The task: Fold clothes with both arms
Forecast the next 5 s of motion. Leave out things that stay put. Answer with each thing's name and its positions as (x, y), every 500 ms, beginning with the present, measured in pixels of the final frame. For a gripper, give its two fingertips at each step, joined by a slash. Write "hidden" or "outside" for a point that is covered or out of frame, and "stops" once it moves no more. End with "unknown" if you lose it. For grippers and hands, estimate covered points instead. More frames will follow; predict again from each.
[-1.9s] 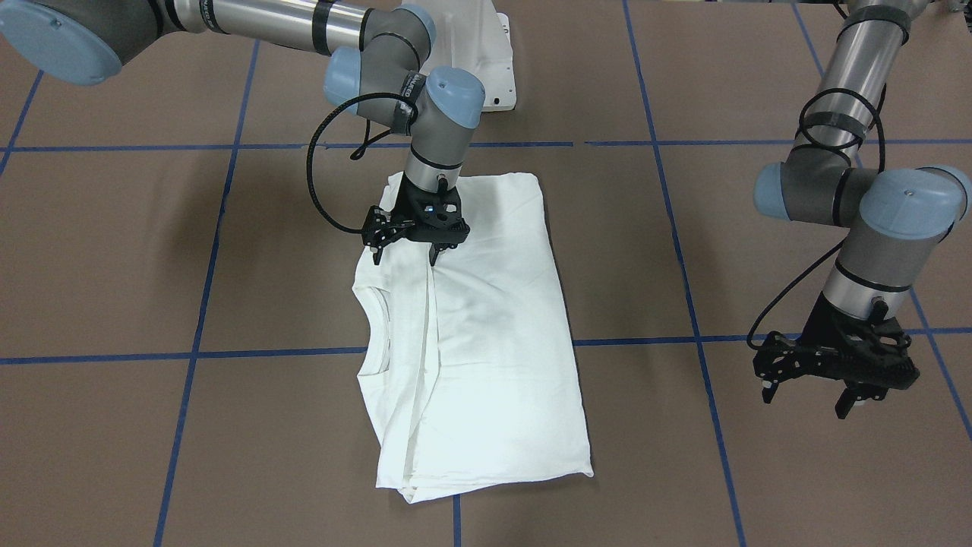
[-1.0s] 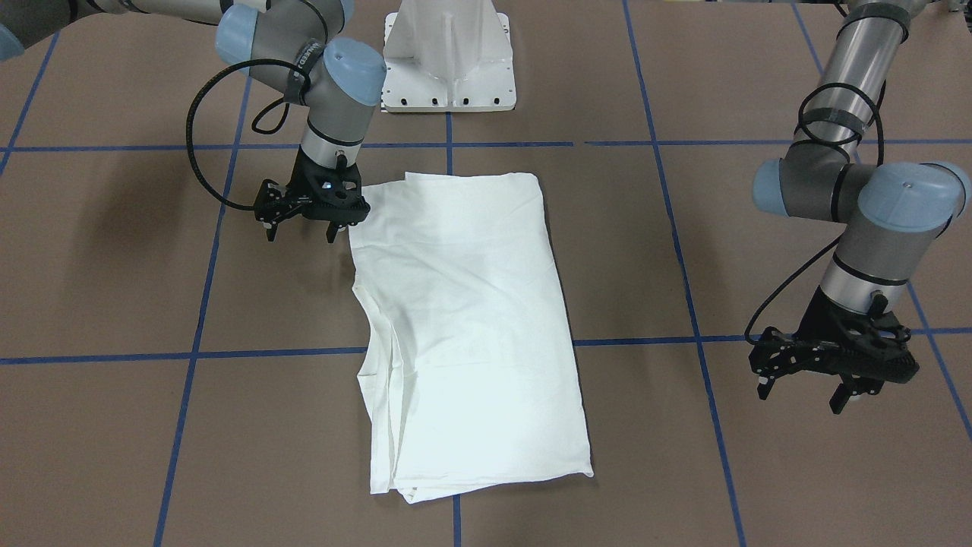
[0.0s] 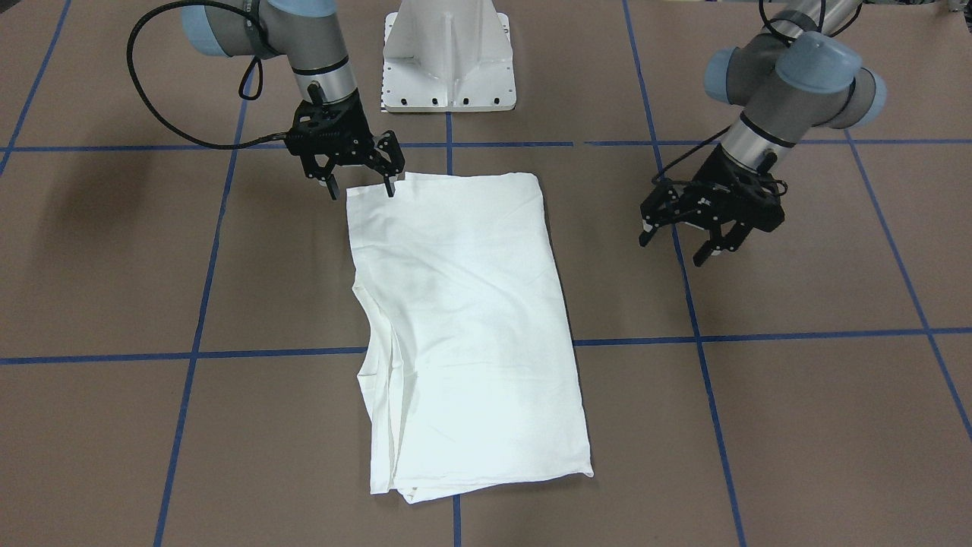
robot's left gripper: (691, 263)/(641, 244) (600, 201)/(556, 190) (540, 175)/(501, 170) (539, 181)/(505, 177) (546, 193)/(512, 189) (538, 194)/(510, 191) (521, 194)/(517, 193) stops
robot's right gripper: (389, 196)/(339, 198) (396, 178)/(347, 179) (391, 178)/(343, 179) (391, 178)/(343, 179) (392, 176)/(345, 177) (393, 175)/(345, 176) (397, 172)/(352, 170) (400, 171)/(368, 162) (411, 175)/(380, 161) (420, 188)/(390, 173) (422, 194)/(395, 180)

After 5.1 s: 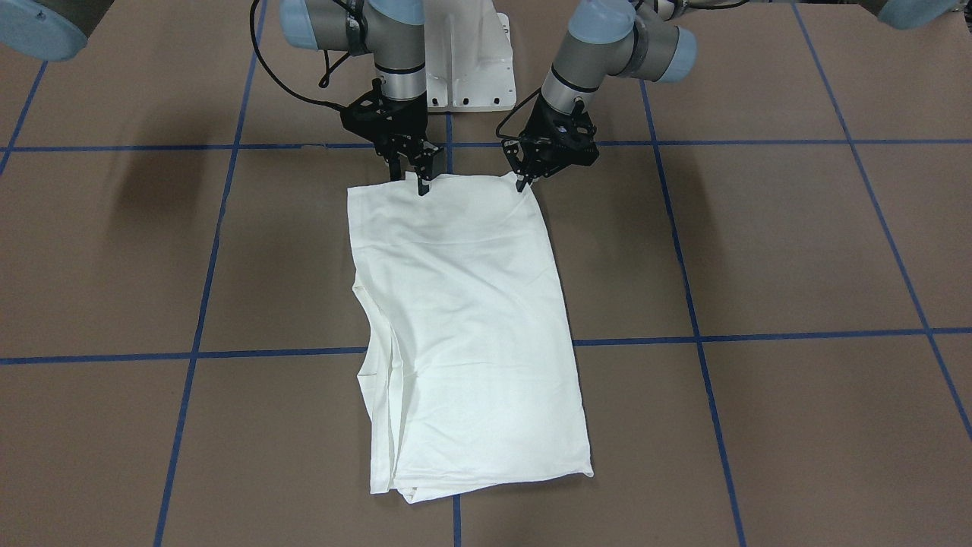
white shirt: (466, 336) (466, 336) (470, 300) (475, 261) (480, 233) (488, 268) (495, 291) (502, 302) stops
robot's left gripper: (521, 190)/(520, 190) (520, 189)/(520, 189) (517, 169)/(516, 169) (524, 84)/(523, 84) (537, 124)/(535, 123) (569, 220)/(568, 220) (577, 309)/(576, 309) (621, 339)/(591, 335) (681, 338)/(619, 321) (692, 340)/(630, 321) (695, 340)/(633, 322)
robot's right gripper: (423, 194)/(396, 180) (418, 192)/(407, 186) (412, 176)/(411, 175) (392, 91)/(391, 90) (411, 121)/(409, 120) (429, 201)/(427, 200) (454, 271)/(453, 270) (469, 310)/(440, 300) (497, 302)/(443, 284) (482, 333)/(435, 316) (451, 359)/(405, 343)

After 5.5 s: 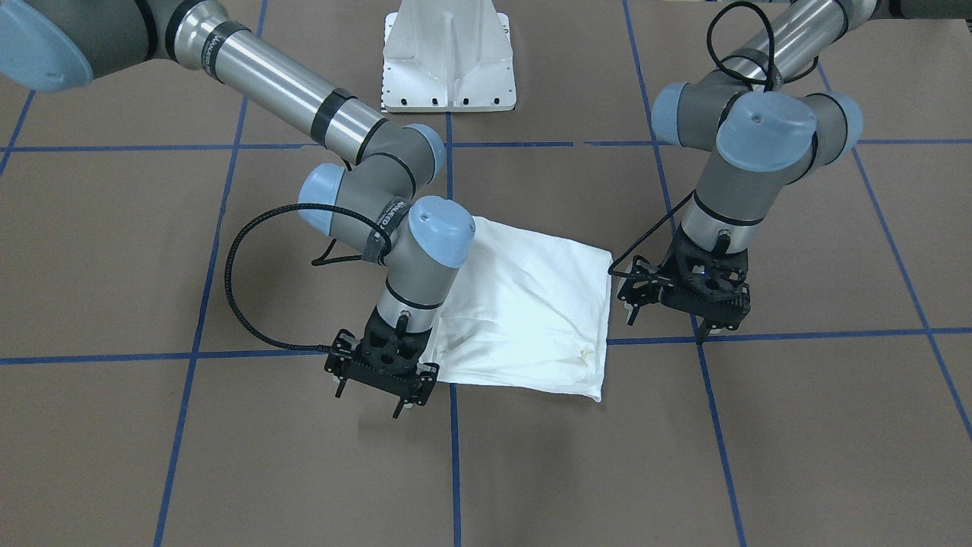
robot's left gripper: (694, 340)/(632, 321) (718, 324)/(653, 302) (936, 292)/(856, 264) outside outside outside outside outside outside stops
robot's right gripper: (394, 411)/(343, 392) (360, 404)/(295, 395) (141, 387)/(59, 400) outside outside outside stops

